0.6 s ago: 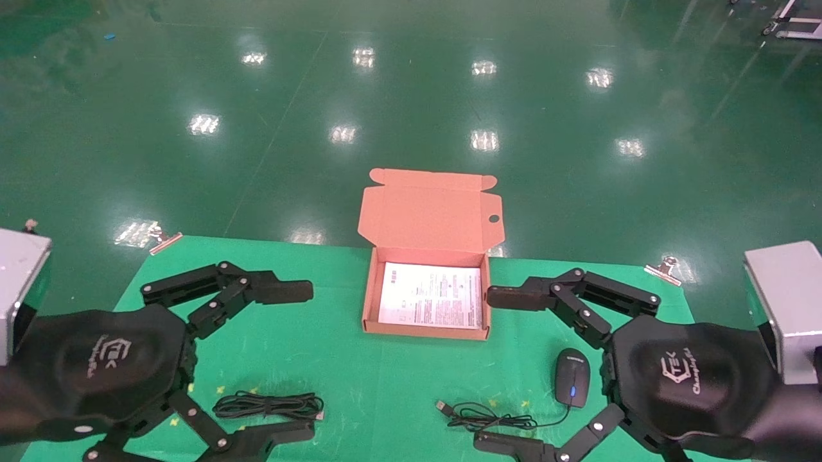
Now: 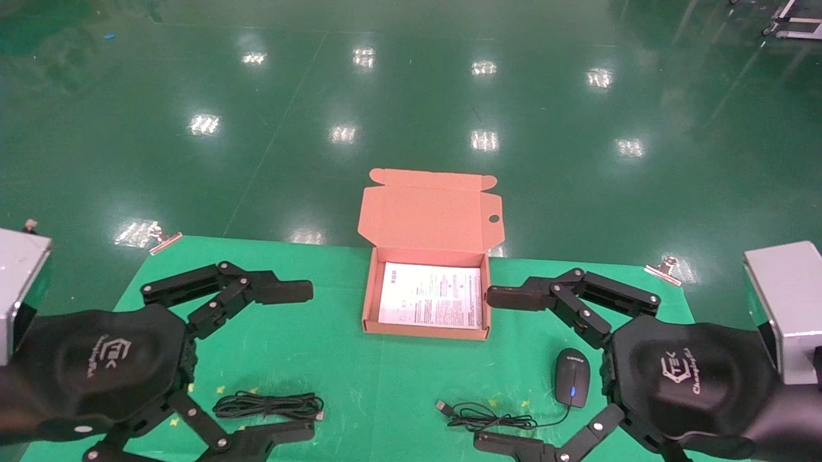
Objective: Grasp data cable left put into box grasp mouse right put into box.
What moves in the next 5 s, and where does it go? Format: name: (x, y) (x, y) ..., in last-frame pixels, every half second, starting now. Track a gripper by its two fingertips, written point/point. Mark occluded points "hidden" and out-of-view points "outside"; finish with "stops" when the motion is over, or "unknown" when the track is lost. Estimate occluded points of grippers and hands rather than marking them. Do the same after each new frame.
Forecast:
coiled black data cable: (268, 407) (268, 407) (268, 407) (268, 407) (268, 407) (268, 407) (268, 407) (268, 407) (261, 380) (253, 353) (255, 303)
black wired mouse: (572, 377) (572, 377) (572, 377) (572, 377) (572, 377) (572, 377) (572, 377) (572, 377) (575, 367) (578, 356) (562, 317)
robot's left gripper: (301, 420)/(302, 309) (317, 461)/(322, 361) outside/(310, 399) outside/(276, 402) (259, 450)/(269, 395) (264, 438)/(267, 387) (259, 438)/(260, 389) (261, 434)/(262, 393) (264, 425)/(264, 403) (261, 412)/(261, 405) (251, 312)/(251, 305)
robot's right gripper: (500, 420)/(504, 314) (506, 457)/(503, 354) outside/(516, 387) outside/(536, 405) (557, 460)/(530, 405) (532, 459)/(515, 405) (527, 457)/(513, 405) (525, 453)/(513, 408) (520, 443)/(513, 418) (519, 422)/(518, 415) (535, 279)/(535, 276)

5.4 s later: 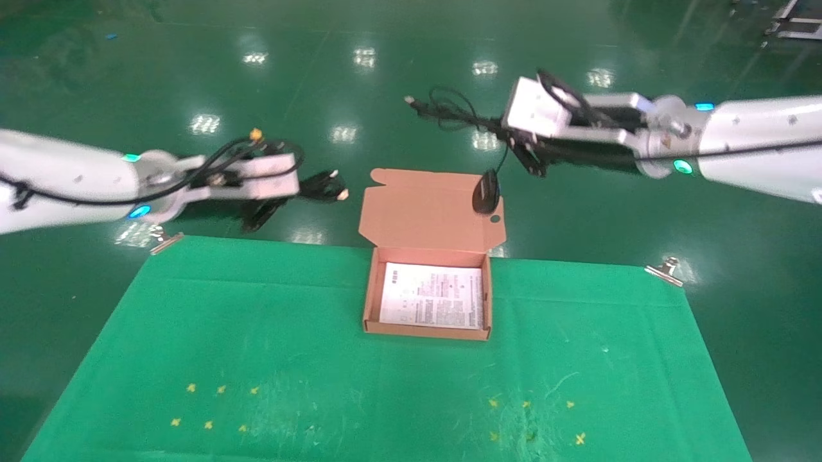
coiled black data cable: (290, 190) (301, 130) (277, 162) (253, 175) (257, 191) (301, 210) (345, 230) (387, 252) (420, 273) (422, 280) (421, 285)
black wired mouse: (487, 193) (437, 168) (450, 198) (427, 244) (415, 278) (418, 292) (422, 306) (424, 314) stops
robot's left gripper: (278, 210)/(277, 203) (289, 153)/(288, 146) (265, 179)/(264, 172) (228, 199)/(226, 192) (223, 200)/(222, 193) (233, 206)/(232, 200) (307, 236)/(306, 230) (383, 256)/(383, 250) (411, 279)/(411, 273) (412, 282)/(413, 274) (408, 234)/(408, 213)
robot's right gripper: (491, 143)/(492, 139) (441, 85)/(442, 81) (424, 134)/(425, 130) (405, 193)/(406, 190) (403, 242)/(404, 239) (423, 264)/(424, 260) (455, 255)/(459, 243) (520, 243)/(532, 215) (552, 234)/(572, 192) (553, 232)/(575, 186) (557, 176)/(581, 125)

